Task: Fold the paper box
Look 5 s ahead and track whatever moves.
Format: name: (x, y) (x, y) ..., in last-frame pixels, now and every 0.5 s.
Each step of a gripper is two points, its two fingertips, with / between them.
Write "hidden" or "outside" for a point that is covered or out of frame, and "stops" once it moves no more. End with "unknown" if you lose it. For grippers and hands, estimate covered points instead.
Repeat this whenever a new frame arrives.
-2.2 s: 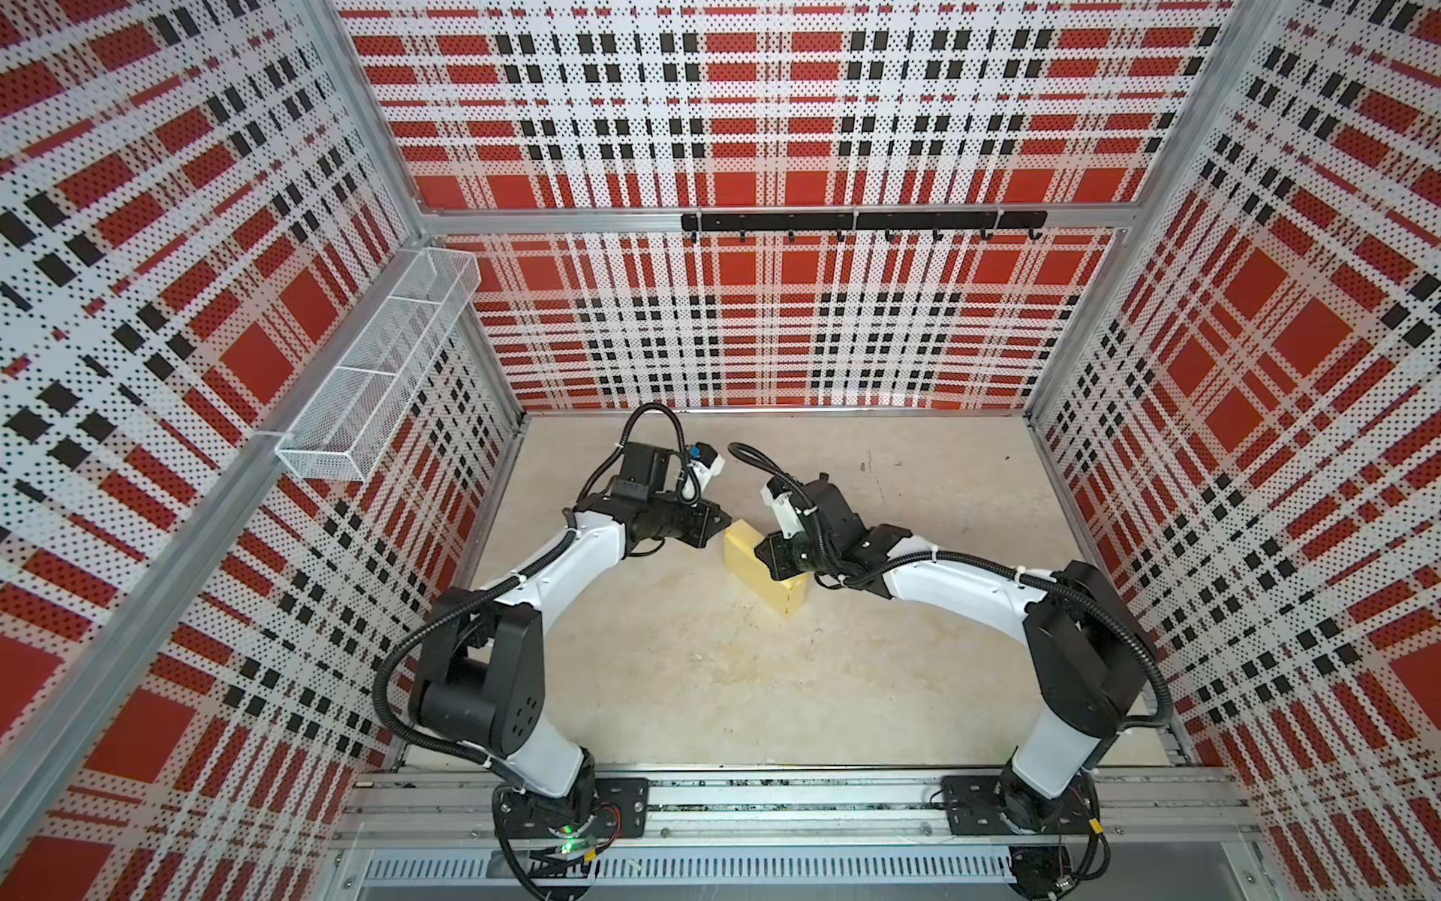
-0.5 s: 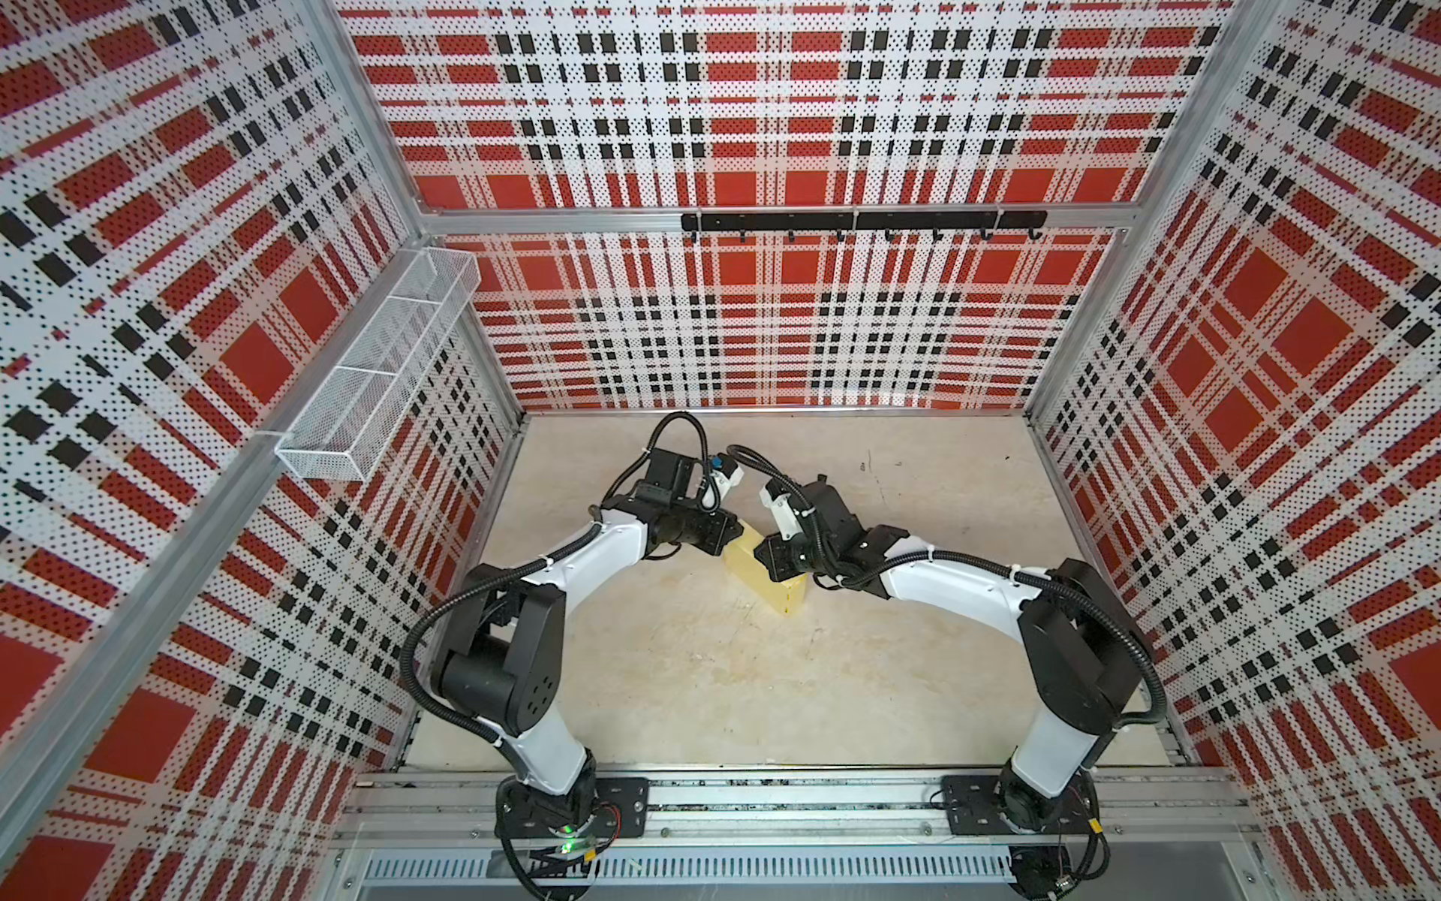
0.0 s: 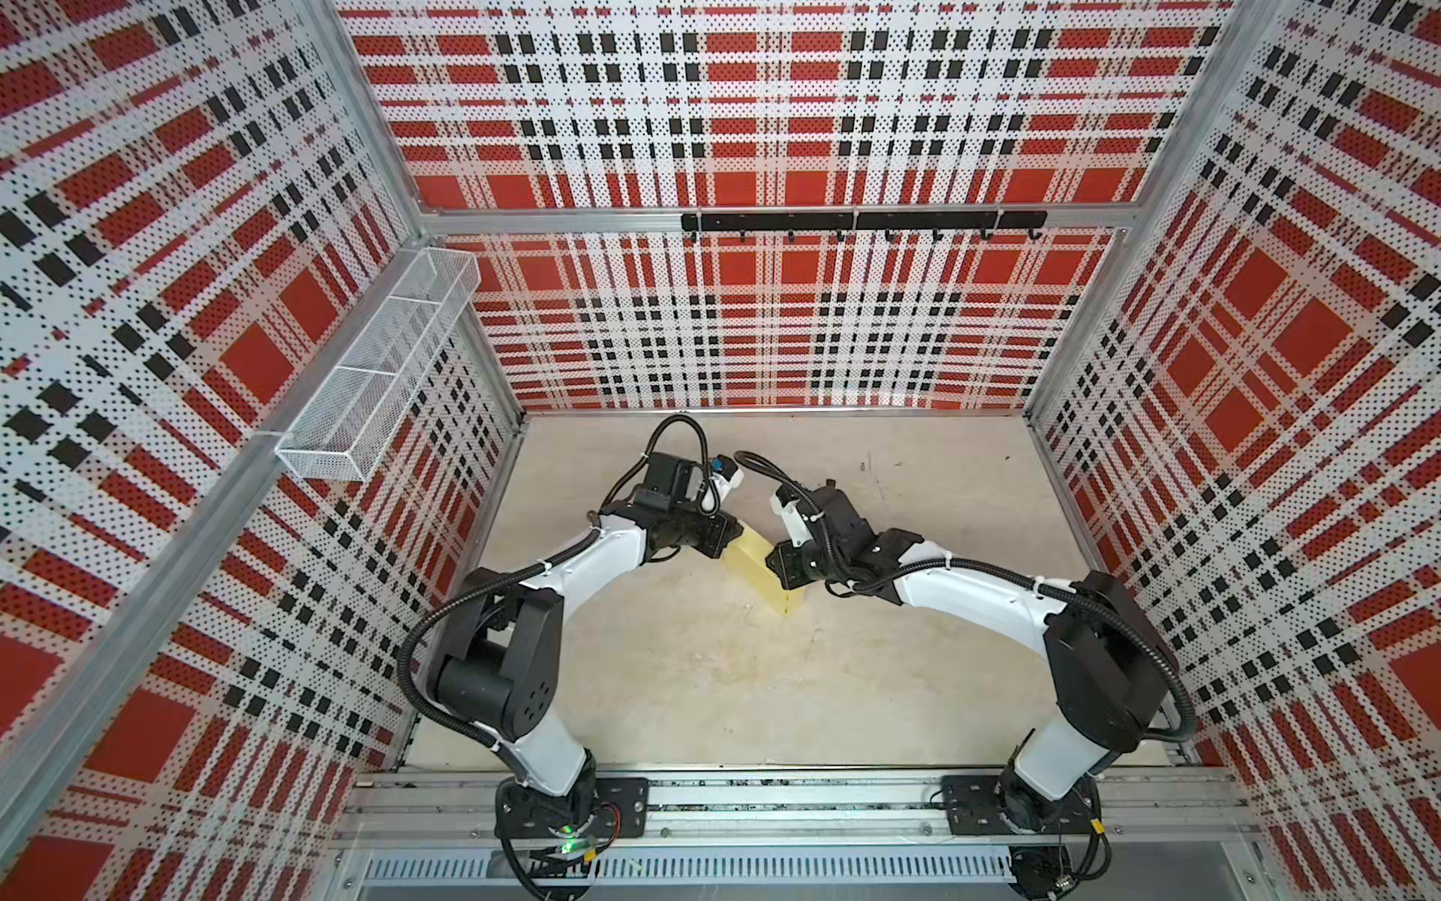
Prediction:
robot's left gripper: (739, 531)/(739, 531) (740, 531)/(740, 531) (740, 531)/(740, 531) (738, 524)/(738, 524) (733, 528)/(733, 528) (732, 530)/(732, 530) (732, 530)/(732, 530) (730, 528)/(733, 530) (683, 498)/(700, 504) (656, 508)/(682, 515) (653, 505)/(680, 512)
robot's right gripper: (766, 563)/(773, 561) (791, 579)/(793, 578) (792, 580)/(792, 579) (791, 578)/(791, 578) (790, 578)/(791, 578) (790, 578)/(791, 578) (790, 578)/(791, 578) (790, 570)/(807, 564) (764, 559)/(798, 542) (756, 567)/(783, 549) (763, 565)/(778, 553)

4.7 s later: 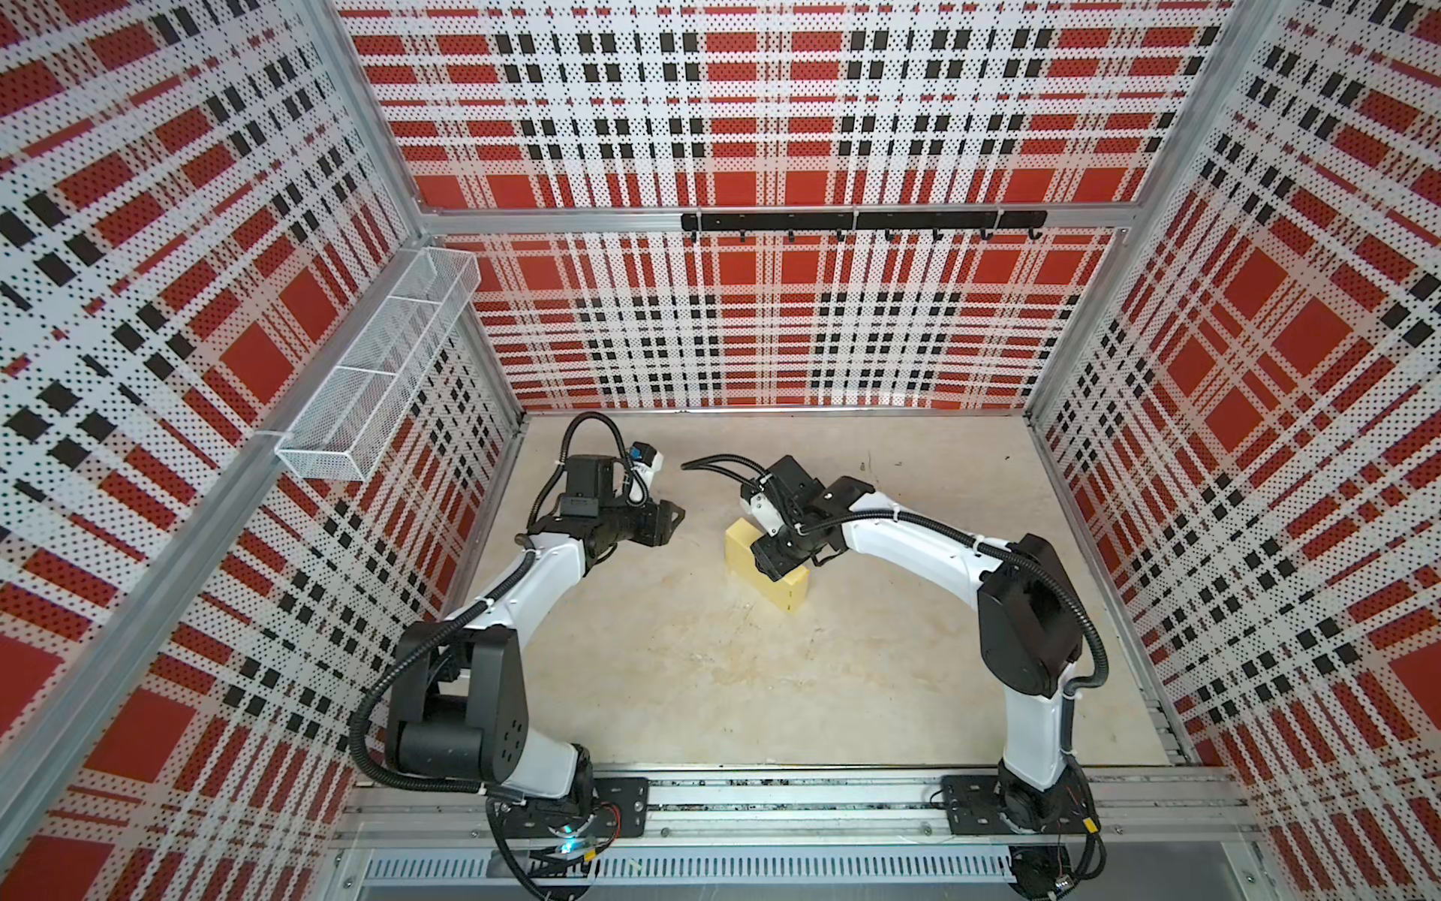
yellow paper box: (770, 563) (777, 555) (786, 550) (797, 551) (793, 550) (788, 551) (790, 556) (785, 551) (779, 541) stops
robot's left gripper: (656, 507)/(682, 514) (651, 504)/(677, 511) (648, 504)/(675, 510) (648, 504)/(674, 511) (647, 504)/(674, 511) (648, 505)/(675, 512) (648, 505)/(675, 512) (647, 506)/(675, 513) (647, 505)/(675, 514) (641, 501)/(675, 512) (620, 500)/(662, 512)
robot's right gripper: (758, 569)/(781, 552) (766, 566)/(780, 552) (790, 548)/(799, 529) (812, 567)/(813, 545) (807, 569)/(807, 548) (797, 569)/(797, 547) (803, 600)/(798, 556) (791, 586)/(789, 541) (779, 570)/(779, 525) (770, 563)/(773, 518) (805, 550)/(826, 504)

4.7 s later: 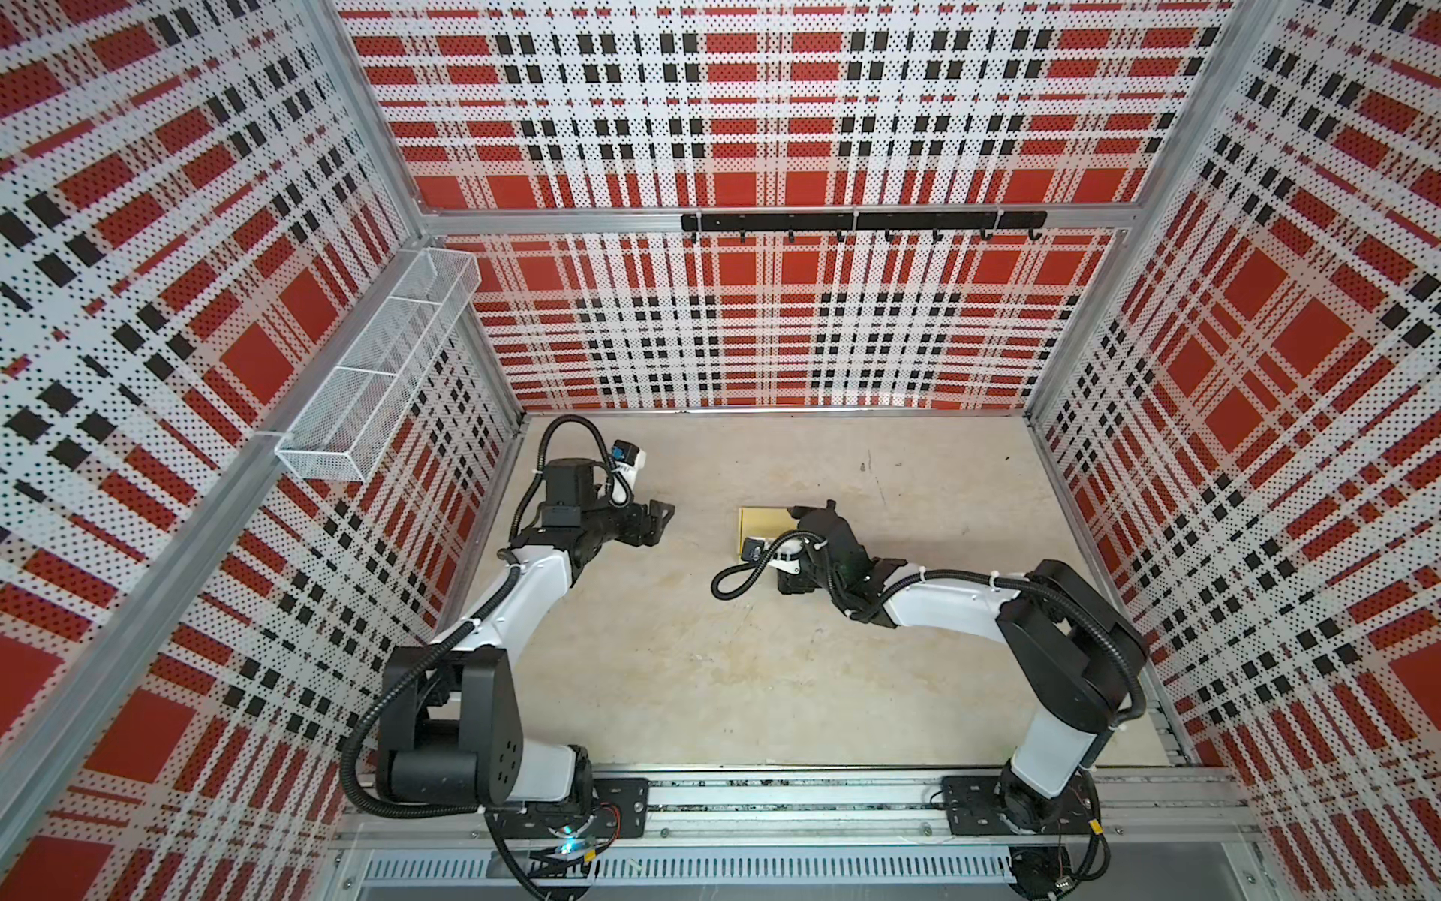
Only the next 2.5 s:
robot's left gripper: (635, 498)/(671, 509) (610, 501)/(657, 514) (609, 492)/(657, 505) (620, 511)/(667, 526) (610, 520)/(660, 532) (603, 520)/(653, 528)
robot's right gripper: (780, 563)/(790, 512) (844, 530)/(883, 492) (927, 527)/(983, 516) (934, 531)/(989, 527) (947, 522)/(1003, 525) (947, 523)/(1002, 526)

